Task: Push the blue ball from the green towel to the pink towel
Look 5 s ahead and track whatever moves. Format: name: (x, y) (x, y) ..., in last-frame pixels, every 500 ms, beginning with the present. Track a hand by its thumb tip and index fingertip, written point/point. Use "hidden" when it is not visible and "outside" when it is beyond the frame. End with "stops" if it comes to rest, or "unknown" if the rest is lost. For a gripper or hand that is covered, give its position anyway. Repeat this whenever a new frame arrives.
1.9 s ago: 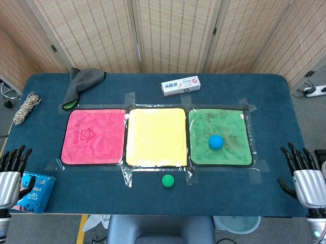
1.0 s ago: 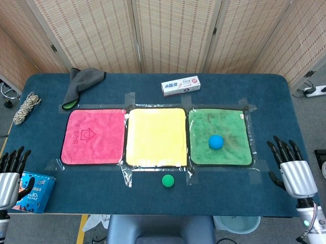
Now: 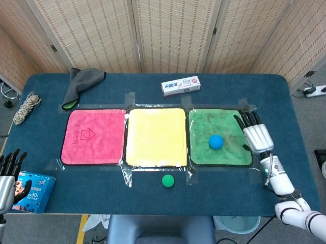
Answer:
blue ball: (216, 142) (216, 142) (211, 142) (200, 147) (198, 147) (198, 147) (191, 144) (178, 142) (175, 144) (175, 144) (161, 143)
left robot hand: (30, 180)/(26, 152) (29, 181)/(25, 153) (29, 182)/(24, 154) (28, 182)/(24, 155) (31, 183)/(27, 155) (32, 184)/(29, 156) (29, 185)/(25, 157) (28, 186)/(24, 157) (29, 186)/(25, 157) (26, 187)/(22, 159) (19, 191)/(13, 161)
right robot hand: (243, 145)/(234, 115) (231, 143)/(221, 115) (220, 141)/(208, 114) (205, 140)/(192, 114) (214, 148)/(199, 122) (215, 152)/(199, 128) (195, 148)/(180, 126) (184, 146)/(167, 124) (193, 147)/(174, 124) (184, 146)/(167, 126) (164, 148)/(145, 130)

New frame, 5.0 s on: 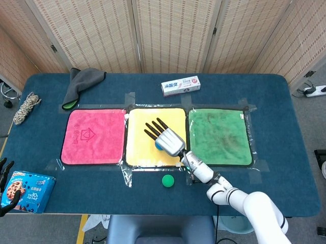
blue ball: (161, 143) hidden (153, 142) (153, 142) (153, 142) (153, 142) (153, 142) (153, 142) hidden hidden hidden
left robot hand: (19, 191)/(13, 161) (16, 191)/(10, 162) (28, 182)/(25, 154) (55, 168)/(62, 145) (90, 157)/(106, 141) (126, 153)/(144, 141) (145, 148)/(161, 138) (154, 148)/(167, 139) (158, 147)/(167, 140) (158, 148)/(165, 142) (158, 149)/(164, 144)
right robot hand: (164, 148)/(145, 130) (150, 148)/(130, 130) (172, 148)/(151, 127) (223, 157)/(208, 129) (260, 168)/(252, 134) (268, 173)/(264, 140) (269, 174)/(265, 140) (270, 174)/(268, 140) (271, 175)/(269, 140) (272, 175)/(271, 141) (273, 176)/(272, 142)

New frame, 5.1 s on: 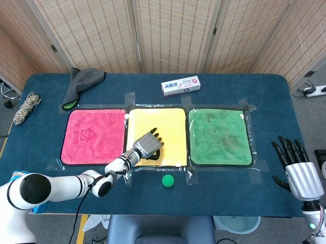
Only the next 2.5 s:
left robot hand: (158, 149)/(164, 144) (152, 152)/(157, 147) (141, 150)/(146, 144) (125, 144)/(130, 137) (114, 140)/(118, 134) (113, 131)/(120, 123)

